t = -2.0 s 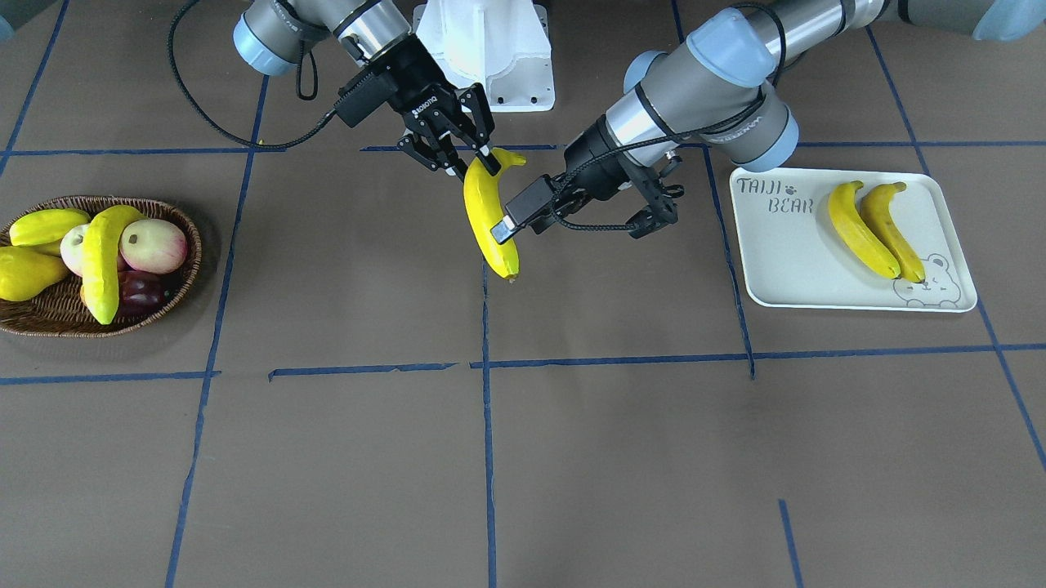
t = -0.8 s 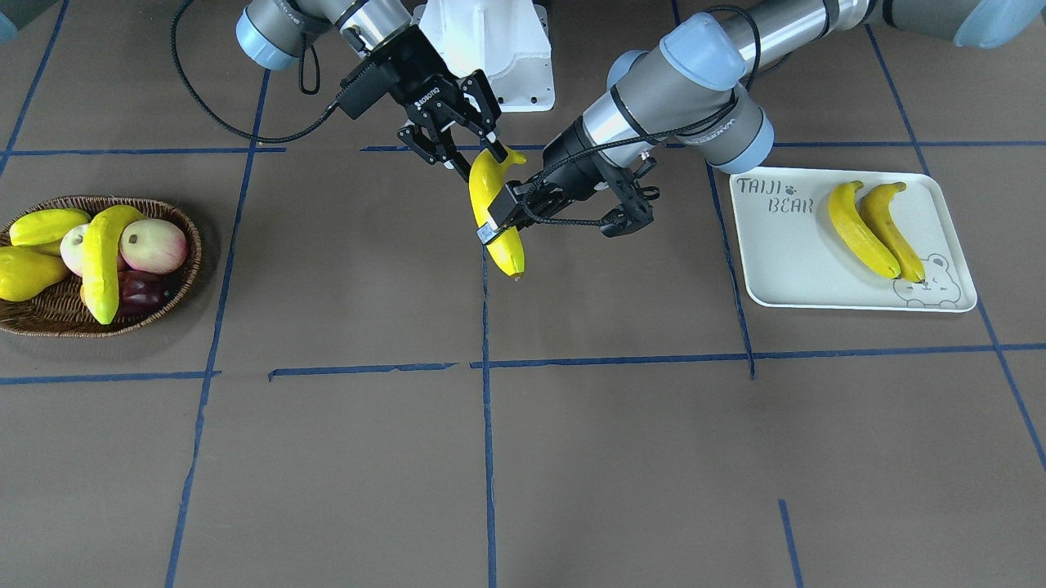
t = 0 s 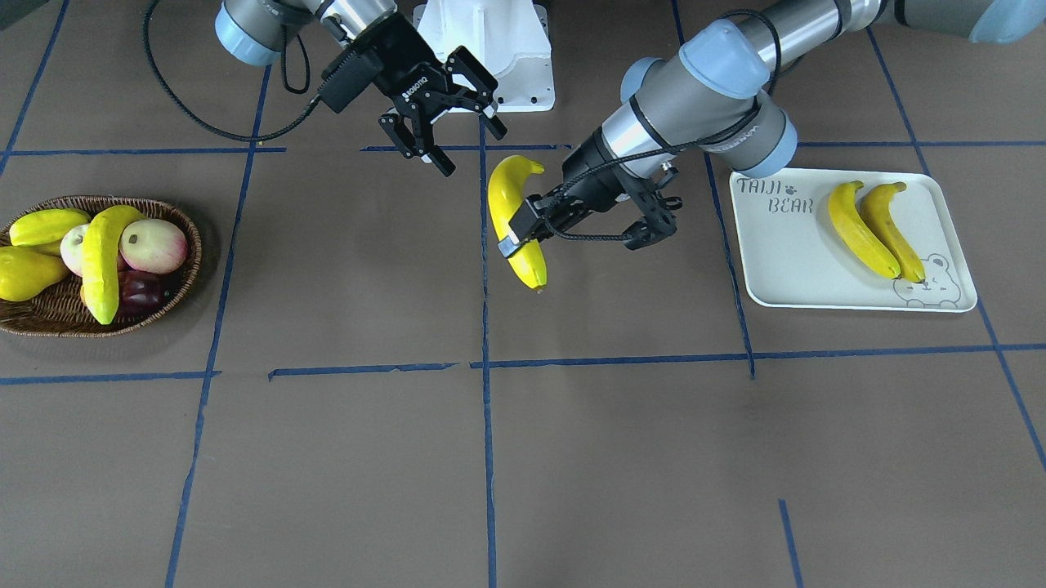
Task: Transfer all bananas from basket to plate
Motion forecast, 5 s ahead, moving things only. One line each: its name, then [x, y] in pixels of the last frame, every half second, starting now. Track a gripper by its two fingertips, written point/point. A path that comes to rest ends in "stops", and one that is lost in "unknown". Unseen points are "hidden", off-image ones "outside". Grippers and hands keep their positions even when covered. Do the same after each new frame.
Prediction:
yellow banana: [513, 220] [653, 220] [788, 219] [804, 216] [811, 222] [816, 230] [821, 237] stops
robot's left gripper: [557, 259]/[542, 263] [693, 263]/[679, 265] [789, 242]/[774, 242] [813, 238]/[797, 239] [844, 239]/[810, 240] [848, 237]/[806, 237] [844, 237]/[801, 236] [840, 239]/[797, 237] [838, 242]/[794, 241] stops
robot's right gripper: [485, 134]/[438, 170] [348, 164]/[300, 197] [201, 215]/[148, 243] [151, 233]/[96, 260] [138, 238]/[82, 263] [101, 249]/[43, 270] [82, 254]/[25, 270] [97, 241]/[44, 256] [131, 229]/[79, 247] [136, 225]/[88, 242] [123, 224]/[99, 233]

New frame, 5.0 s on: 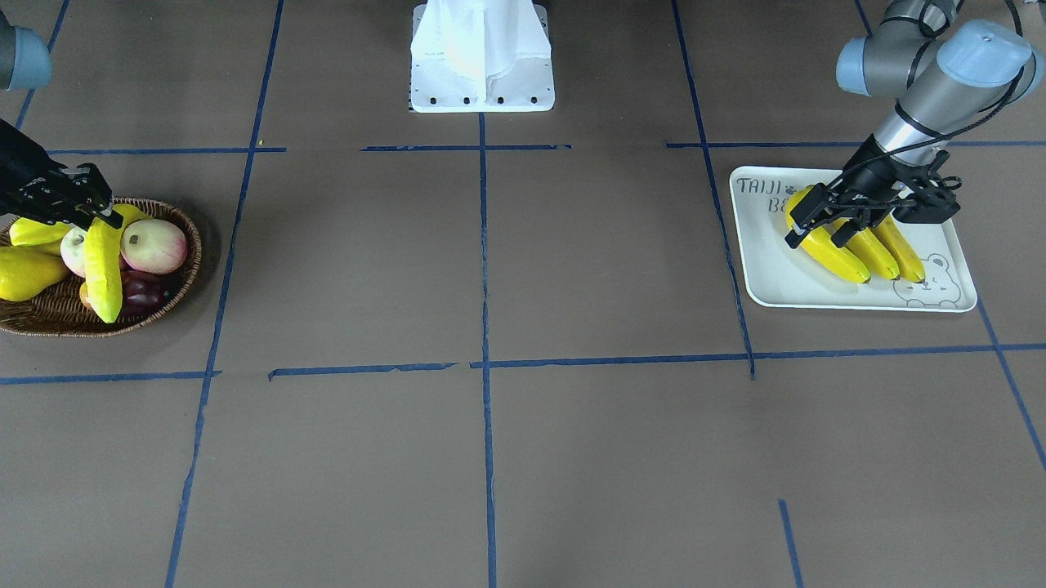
bright yellow banana: [105, 260] [104, 245] [103, 231] [241, 218] [412, 207] [453, 195] [479, 188] [482, 188] [502, 200] [521, 212] [586, 211]
robot's left gripper: [832, 244]/[790, 244] [827, 251]/[785, 251] [821, 254]/[779, 254] [751, 258]/[717, 262] [643, 235]/[615, 238] [555, 204]/[520, 200] [506, 206]/[468, 200] [483, 204]/[455, 198] [475, 204]/[461, 200] [486, 216]/[472, 213] [595, 251]/[581, 251]
robot's right gripper: [122, 225]/[100, 232] [119, 222]/[101, 229] [106, 187]/[89, 196] [256, 193]/[240, 201] [430, 166]/[414, 177] [481, 149]/[465, 161] [493, 146]/[477, 158] [493, 146]/[477, 159] [497, 141]/[469, 162] [501, 125]/[456, 160] [458, 131]/[413, 166]

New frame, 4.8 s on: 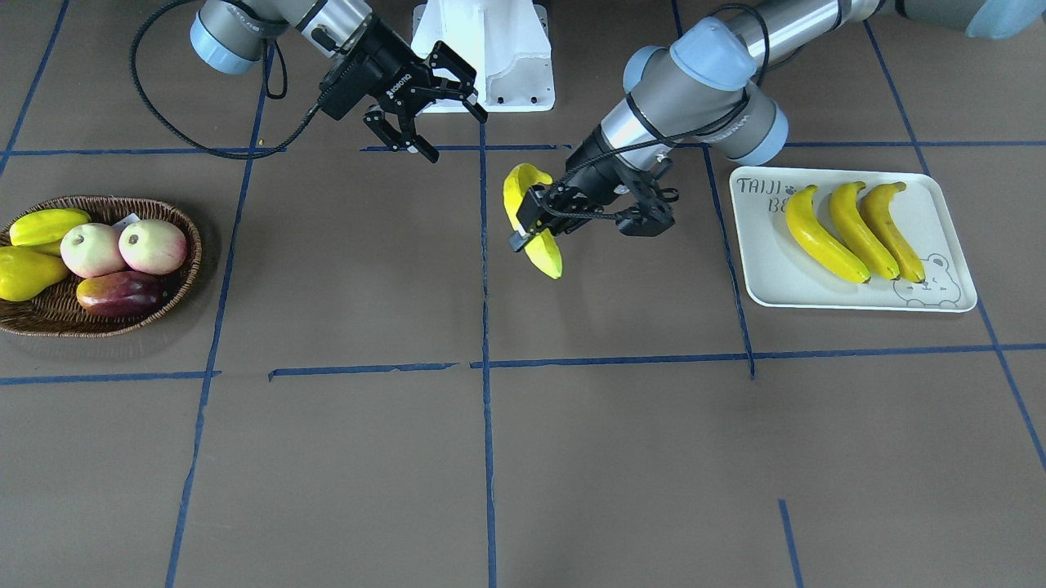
bright yellow banana: [531, 219] [646, 202] [760, 185] [778, 201] [766, 228] [757, 248] stops
robot's left gripper: [525, 243]/[510, 243] [682, 241]/[669, 242] [778, 212]/[766, 214] [807, 217]/[795, 221] [826, 228]/[803, 235] [846, 234]/[805, 244] [888, 241]/[843, 248] outside/[991, 238] outside outside outside
robot's right gripper: [487, 120]/[442, 157] [412, 156]/[365, 186] [304, 201]/[247, 222] [216, 225]/[151, 244] [188, 228]/[121, 247] [154, 233]/[85, 252] [99, 237]/[26, 256] outside outside outside outside

